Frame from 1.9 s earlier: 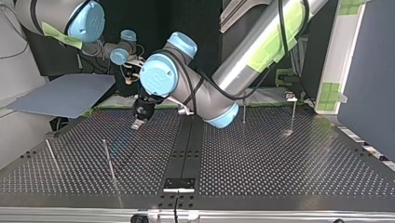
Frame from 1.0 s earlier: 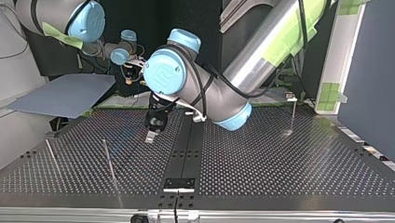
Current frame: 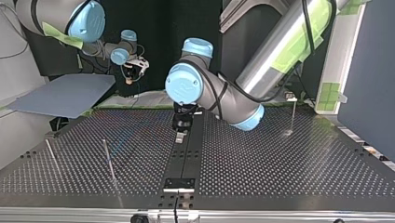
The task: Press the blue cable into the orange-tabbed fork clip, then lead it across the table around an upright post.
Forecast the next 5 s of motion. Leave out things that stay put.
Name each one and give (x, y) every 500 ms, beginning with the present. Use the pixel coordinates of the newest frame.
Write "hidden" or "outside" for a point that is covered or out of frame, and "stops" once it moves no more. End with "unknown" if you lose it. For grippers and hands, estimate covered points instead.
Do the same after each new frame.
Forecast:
robot's left gripper: (180, 136) (196, 134) (209, 134) (239, 138) (256, 131) (264, 120) (252, 99) (243, 81) (247, 68) (256, 59) (251, 63)

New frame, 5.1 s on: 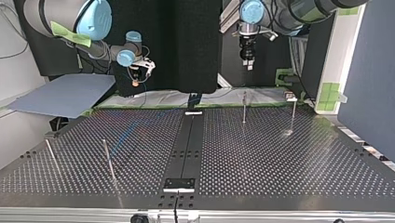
robot's left gripper: (248, 66) (248, 71) (242, 80) (240, 84) (246, 85) (249, 85) (251, 86) (255, 83) (256, 83) (258, 85) (258, 87)

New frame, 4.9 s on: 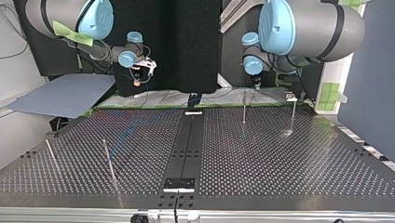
blue cable: (150, 117) (150, 117) (150, 117) (150, 117) (150, 117) (151, 115) (152, 112) (154, 108) (155, 104) stops
robot's left gripper: (258, 86) (260, 88) (261, 86) (260, 90) (261, 91) (256, 94) (255, 93) (259, 93) (255, 88) (249, 87) (251, 91)

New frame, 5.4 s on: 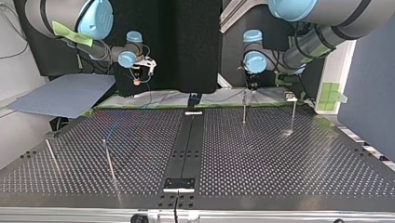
blue cable: (156, 102) (157, 102) (157, 101) (157, 101) (157, 101) (160, 95) (176, 82) (188, 79) (192, 81) stops
robot's left gripper: (254, 93) (255, 94) (254, 96) (256, 94) (257, 96) (255, 103) (257, 103) (252, 104) (257, 110) (263, 111) (266, 98)

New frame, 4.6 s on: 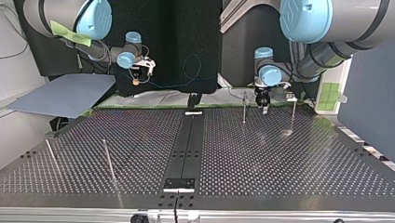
blue cable: (193, 79) (193, 79) (193, 79) (193, 79) (193, 79) (193, 79) (192, 79) (191, 79) (184, 80) (178, 81) (172, 86)
robot's left gripper: (263, 110) (267, 93) (263, 82) (246, 81) (243, 83) (233, 79) (217, 71) (208, 59) (207, 57) (202, 61) (185, 69)
robot's right gripper: (137, 80) (138, 80) (138, 80) (138, 80) (138, 80) (139, 81) (143, 87) (137, 88) (129, 100) (119, 113) (107, 122)

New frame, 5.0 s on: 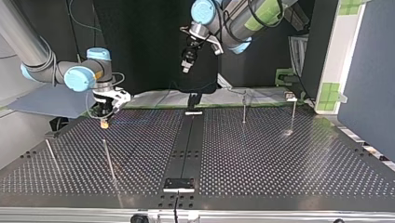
blue cable: (172, 86) (164, 91) (157, 93) (150, 96) (143, 100) (138, 107) (137, 110) (136, 110) (135, 112) (136, 117) (139, 129)
robot's left gripper: (185, 69) (167, 71) (158, 78) (151, 86) (142, 97) (126, 118) (122, 135) (121, 132) (114, 123) (126, 125) (150, 143)
robot's right gripper: (107, 122) (97, 127) (86, 132) (77, 129) (68, 126) (69, 123) (69, 124) (68, 127) (63, 130) (64, 131) (64, 134)

